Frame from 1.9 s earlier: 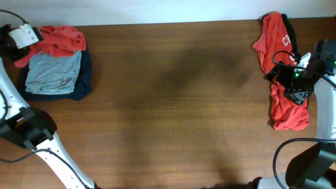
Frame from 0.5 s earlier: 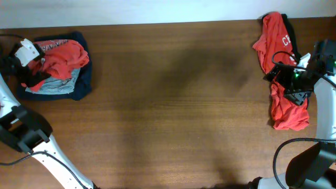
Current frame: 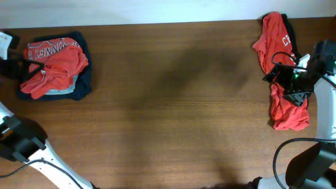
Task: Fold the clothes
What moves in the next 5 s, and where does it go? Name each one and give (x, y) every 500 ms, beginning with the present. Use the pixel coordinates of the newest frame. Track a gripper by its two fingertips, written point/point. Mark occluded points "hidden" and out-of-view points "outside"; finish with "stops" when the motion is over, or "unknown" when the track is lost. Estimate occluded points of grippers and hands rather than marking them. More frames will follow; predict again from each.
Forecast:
robot's left gripper: (25, 57)/(44, 65) (42, 46)/(62, 47) (56, 71)/(78, 66) (49, 66)/(73, 60) (49, 61)/(56, 59) (63, 72)/(63, 72) (68, 75)/(68, 75) (46, 43)/(46, 43) (21, 43)/(54, 36) (24, 47)/(57, 39) (24, 47)/(57, 40)
robot's right gripper: (264, 78)/(283, 96) (264, 78)/(283, 96) (264, 78)/(283, 95) (264, 78)/(283, 95) (264, 78)/(283, 95) (264, 78)/(283, 95) (264, 77)/(284, 93) (271, 63)/(292, 78) (307, 52)/outside (326, 90)/outside (319, 95)/outside

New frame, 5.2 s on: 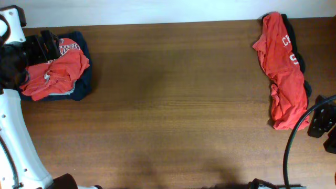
robot's left gripper: (24, 47)/(57, 40) (24, 47)/(57, 40) (25, 47)/(57, 40) (25, 47)/(57, 40) (25, 47)/(57, 40) (25, 47)/(57, 40) (25, 47)/(57, 40) (59, 32)/(92, 33) (94, 64)/(124, 72) (93, 104)/(123, 110) (90, 115)/(120, 119)
robot's right gripper: (319, 95)/outside (307, 73)/outside (253, 100)/(286, 98) (247, 109)/(276, 109) (242, 114)/(270, 114) stops

